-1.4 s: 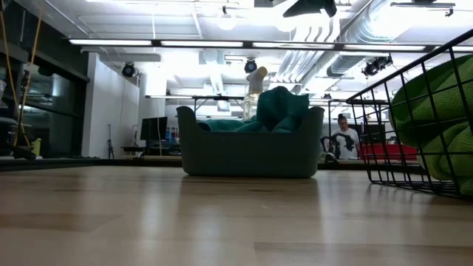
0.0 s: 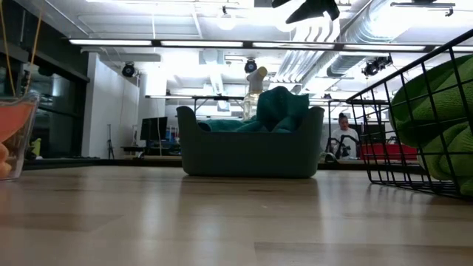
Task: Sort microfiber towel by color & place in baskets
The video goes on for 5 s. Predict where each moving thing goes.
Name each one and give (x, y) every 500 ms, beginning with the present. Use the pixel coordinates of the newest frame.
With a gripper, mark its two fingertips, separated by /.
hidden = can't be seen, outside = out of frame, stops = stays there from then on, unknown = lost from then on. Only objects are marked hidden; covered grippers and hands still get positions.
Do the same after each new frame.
robot's left gripper: outside outside (160, 26)/(160, 26) (146, 60)/(146, 60) (140, 51)/(140, 51) (140, 51)/(140, 51) (133, 47)/(133, 47) (128, 71)/(128, 71) (126, 66)/(126, 66) stops
robot's right gripper: (274, 6)/(286, 21) outside/(292, 10) (292, 12)/(292, 13) (310, 30)/(310, 31) (364, 34)/(364, 34) (350, 56)/(350, 56) (350, 59)/(350, 59) (357, 58)/(357, 58) (360, 74)/(360, 74) (373, 58)/(373, 58) (375, 63)/(374, 63)

